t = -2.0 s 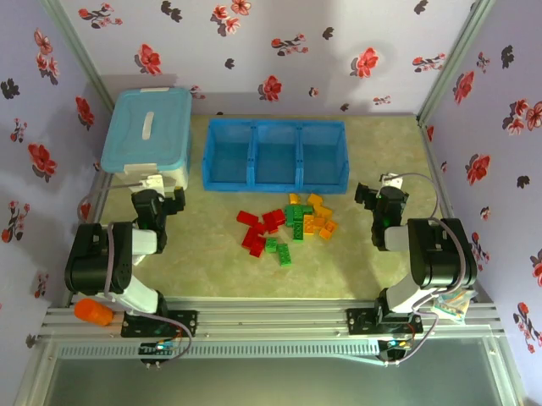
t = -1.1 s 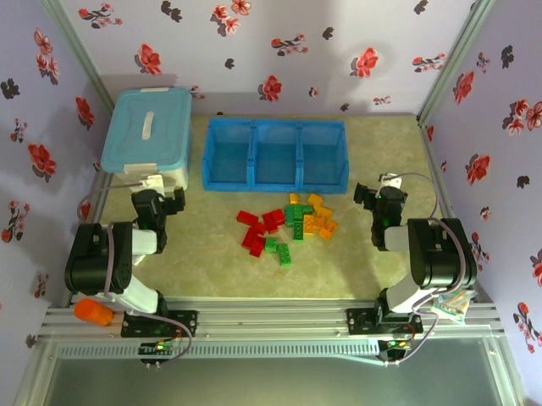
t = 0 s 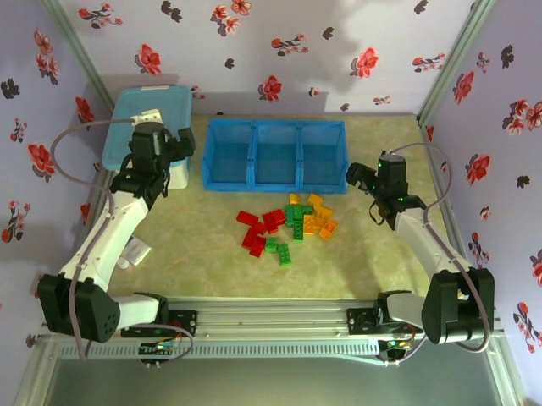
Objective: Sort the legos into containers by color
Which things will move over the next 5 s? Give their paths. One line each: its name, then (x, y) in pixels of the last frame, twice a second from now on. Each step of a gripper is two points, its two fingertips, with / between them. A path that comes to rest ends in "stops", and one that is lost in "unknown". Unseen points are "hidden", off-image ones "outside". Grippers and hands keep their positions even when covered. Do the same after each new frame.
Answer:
white storage box with teal lid: (149, 136) (149, 136) (139, 139) stops
long red brick: (247, 218) (247, 218) (247, 218) (247, 218) (247, 218) (247, 218) (231, 220) hidden hidden hidden (221, 221)
robot's left gripper: (149, 140)/(182, 132) (199, 145)/(226, 141) (180, 163)/(206, 154) (205, 191)/(228, 187) (227, 226)/(251, 225) (232, 214)/(254, 213) (219, 216)/(236, 214) (211, 221)/(236, 215) (209, 228)/(235, 218) (205, 224)/(229, 212) (209, 220)/(229, 213)
robot's right gripper: (356, 170)/(383, 181) (356, 170)/(382, 181) (357, 169)/(383, 181) (352, 182)/(377, 191) (337, 203)/(359, 208) (337, 202)/(359, 207) (337, 201)/(358, 207) (332, 202)/(353, 208) stops

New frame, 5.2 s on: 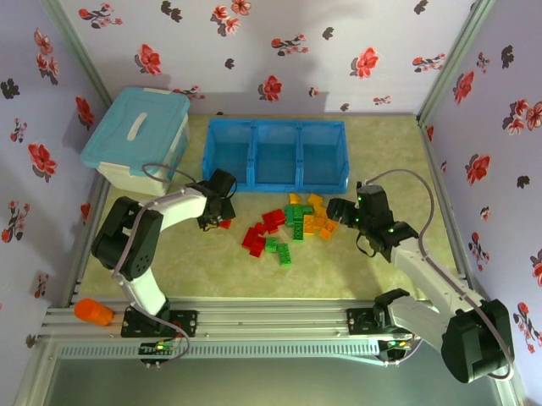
long red brick: (221, 221) (229, 224) (227, 227) hidden hidden (241, 161) stops
rounded yellow brick: (328, 229) (328, 229) (328, 229) (328, 229) (328, 229) (328, 229) hidden hidden hidden (323, 165) (318, 165)
robot's left gripper: (210, 220)/(227, 214) (217, 220)/(236, 216) (223, 230)/(234, 228) (221, 208)/(229, 206) (210, 158)/(233, 154) (215, 204)/(239, 203) (212, 239)/(233, 236) (210, 241)/(230, 237) (213, 240)/(232, 238) (227, 236)/(247, 236) (252, 235)/(270, 238)
robot's right gripper: (333, 205)/(356, 211) (336, 206)/(358, 213) (336, 208)/(358, 215) (339, 209)/(360, 216) (335, 214)/(355, 220) (332, 222)/(353, 227) (326, 226)/(345, 230) (326, 225)/(336, 228) (334, 188)/(344, 191) (318, 161)/(348, 166) (327, 201)/(356, 208)

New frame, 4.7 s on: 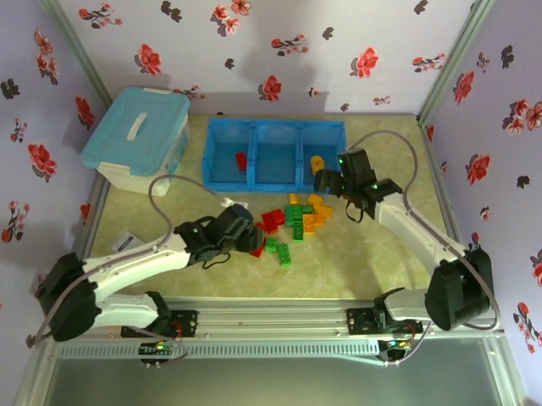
small green brick: (271, 244) hidden hidden hidden hidden hidden (286, 174) (286, 174) hidden (290, 172) hidden
long green brick: (284, 255) (284, 255) (284, 255) (284, 255) (284, 255) (284, 255) (284, 255) (277, 239) (277, 187) (285, 172) (269, 176)
robot's left gripper: (239, 232)/(258, 234) (257, 237)/(275, 241) (263, 241)/(276, 244) (271, 220)/(277, 221) (272, 155)/(279, 156) (256, 165)/(280, 168) (213, 235)/(234, 235) (206, 236)/(225, 233) (210, 241)/(229, 241) (220, 248)/(244, 251) (230, 240)/(246, 240)
robot's right gripper: (322, 179)/(352, 185) (328, 209)/(356, 216) (329, 209)/(357, 217) (330, 210)/(357, 219) (329, 221)/(354, 229) (322, 228)/(344, 233) (283, 254)/(305, 249) (276, 252)/(282, 250) (272, 179)/(278, 178) (268, 159)/(293, 154) (284, 177)/(310, 171)

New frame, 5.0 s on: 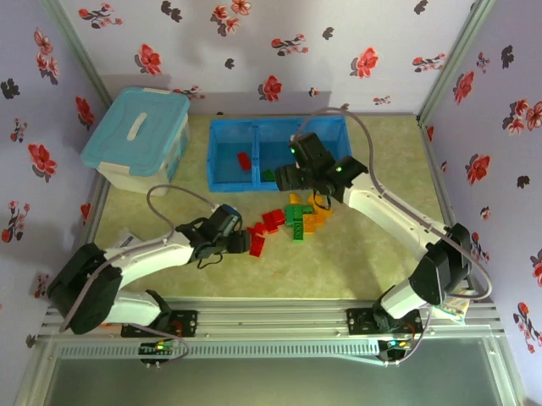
long red brick: (248, 238) (238, 229) (235, 232) (235, 213) (235, 193) (235, 174) hidden hidden hidden (228, 176) (226, 176)
long red brick: (257, 246) (257, 246) (257, 246) (257, 246) (257, 246) (257, 246) (250, 231) (243, 216) (236, 201) (231, 159) (236, 165)
robot's left gripper: (230, 240)/(246, 240) (225, 233)/(234, 232) (216, 231)/(239, 229) (228, 232)/(241, 233) (228, 186)/(236, 186) (225, 166)/(244, 166) (243, 201)/(264, 205) (250, 240)/(265, 244) (236, 200)/(243, 200) (227, 156)/(234, 156) (217, 150)/(241, 150)
robot's right gripper: (283, 176)/(310, 170) (292, 198)/(317, 194) (288, 199)/(313, 196) (297, 206)/(321, 203) (298, 207)/(322, 205) (303, 219)/(326, 217) (303, 219)/(329, 217) (301, 215)/(326, 214) (307, 213)/(333, 212) (316, 216)/(342, 215) (309, 229)/(336, 227)

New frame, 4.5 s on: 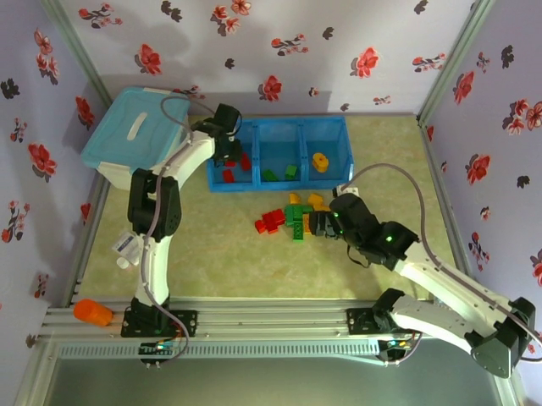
long red brick: (231, 159) (236, 165) (241, 172) (243, 174) (243, 174) (243, 174) (247, 176) stops
long green brick: (298, 230) (297, 230) (296, 230) (294, 215) (291, 191) (288, 166) (286, 160) stops
small red brick: (279, 217) (278, 217) (277, 217) (275, 216) (273, 215) (271, 214) (271, 214) hidden (270, 215) (264, 218) (256, 216)
long red brick: (270, 222) (269, 222) (268, 222) (267, 223) (267, 223) (266, 223) (266, 223) (266, 223) (266, 223) (264, 225) (258, 227)
small red brick: (260, 227) (259, 227) (259, 227) (258, 227) (258, 227) (258, 227) hidden (257, 228) (257, 228) (255, 230) (251, 234)
dark green brick: (307, 210) hidden hidden hidden hidden (305, 195) stops
long yellow brick: (308, 224) hidden hidden hidden hidden (312, 208) stops
robot's left gripper: (227, 156)/(234, 155) (217, 150)/(242, 150) (196, 214)/(220, 212) (191, 224)/(213, 221) (191, 223)/(212, 220) (207, 243)/(227, 243) (233, 237)/(254, 240) (275, 213)/(292, 218) (282, 211)/(293, 215) (277, 209)/(293, 216) (266, 203)/(285, 209)
robot's right gripper: (316, 216)/(342, 215) (309, 229)/(336, 227) (292, 231)/(311, 230) (289, 232)/(301, 231) (287, 225)/(296, 224) (283, 157)/(292, 157) (274, 154)/(299, 151) (318, 166)/(349, 167) (335, 194)/(365, 198) (335, 197)/(364, 202) (336, 197)/(364, 203)

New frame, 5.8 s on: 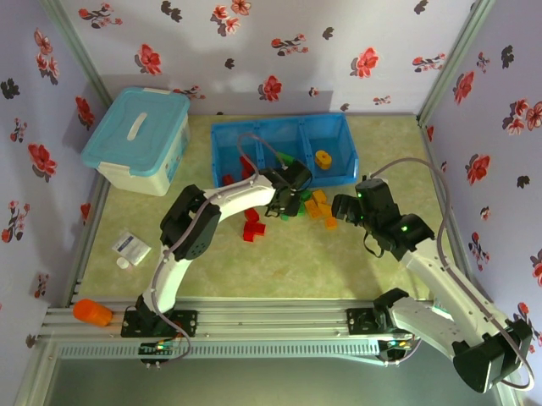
long green brick: (286, 211) hidden hidden (278, 162) (278, 162) (278, 162) (278, 162) (278, 162) (278, 162) (278, 162) hidden
robot's left gripper: (282, 207)/(291, 210) (277, 208)/(284, 210) (280, 156)/(286, 156) (269, 158)/(291, 161) (252, 170)/(277, 176) (218, 211)/(243, 215) (200, 236)/(226, 232) (196, 241)/(221, 236) (194, 245)/(218, 239) (194, 245)/(219, 240) (197, 247)/(221, 243)
robot's right gripper: (341, 202)/(370, 208) (341, 203)/(369, 210) (342, 211)/(369, 218) (341, 213)/(368, 220) (333, 198)/(361, 203) (313, 211)/(338, 212) (273, 227)/(296, 222) (244, 215)/(262, 210) (246, 220)/(255, 216) (237, 192)/(245, 189) (232, 168)/(249, 162)

